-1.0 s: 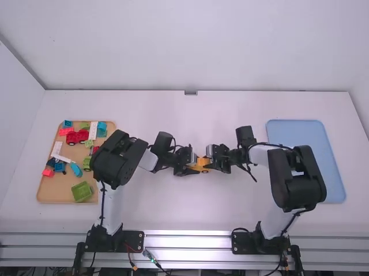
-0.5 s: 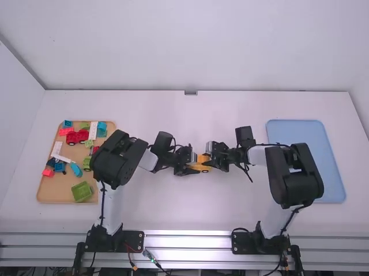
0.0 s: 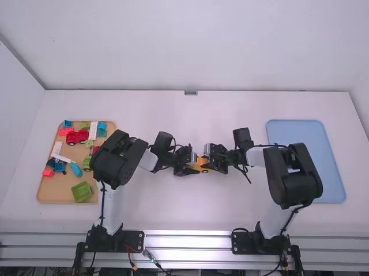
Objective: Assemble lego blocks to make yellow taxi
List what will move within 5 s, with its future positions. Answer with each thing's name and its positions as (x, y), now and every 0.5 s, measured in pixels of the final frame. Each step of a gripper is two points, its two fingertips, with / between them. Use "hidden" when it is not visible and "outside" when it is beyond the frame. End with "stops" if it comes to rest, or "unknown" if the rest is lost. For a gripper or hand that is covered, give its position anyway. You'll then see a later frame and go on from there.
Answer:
robot's left gripper: (199, 159)/(199, 171) (199, 159)/(199, 171) (200, 160)/(200, 172) (200, 160)/(200, 172) (199, 160)/(199, 172) (199, 160)/(199, 172) (199, 159)/(199, 171) (199, 158)/(199, 170) (199, 158)/(199, 171) (197, 154)/(197, 175) (180, 134)/(185, 159)
robot's right gripper: (201, 166)/(201, 159) (199, 165)/(199, 159) (203, 166)/(203, 160) (201, 166)/(201, 160) (201, 166)/(201, 160) (200, 166)/(201, 160) (201, 165)/(202, 158) (202, 165)/(204, 154) (211, 161)/(214, 140) (210, 171)/(214, 149) (196, 171)/(199, 151)

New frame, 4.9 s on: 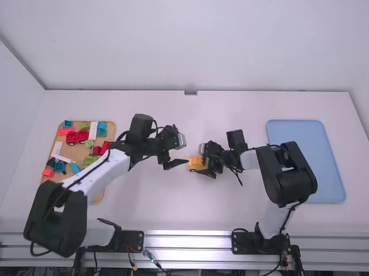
yellow lego car base with wheels: (198, 166) (198, 161) (235, 141) (260, 148) (285, 155) (295, 159) (295, 159) (295, 159) hidden hidden hidden
yellow lego roof block: (201, 160) (201, 156) (238, 137) (264, 145) (290, 152) (300, 156) (300, 156) hidden hidden hidden hidden
robot's left gripper: (184, 137)/(188, 161) (173, 130)/(180, 155) (166, 126)/(176, 149) (162, 121)/(174, 143) (161, 120)/(175, 141) (161, 118)/(176, 139) (154, 113)/(174, 128) (120, 101)/(151, 113) (106, 127)/(129, 131) (108, 149)/(120, 150) (117, 158)/(121, 158)
robot's right gripper: (197, 171)/(200, 150) (196, 164)/(198, 154) (229, 146)/(234, 135) (292, 140)/(306, 137) (292, 153)/(306, 154) (286, 154)/(309, 157) (287, 124)/(314, 120) (253, 115)/(279, 95) (264, 112)/(287, 96) (280, 117)/(297, 113) (278, 141)/(282, 140)

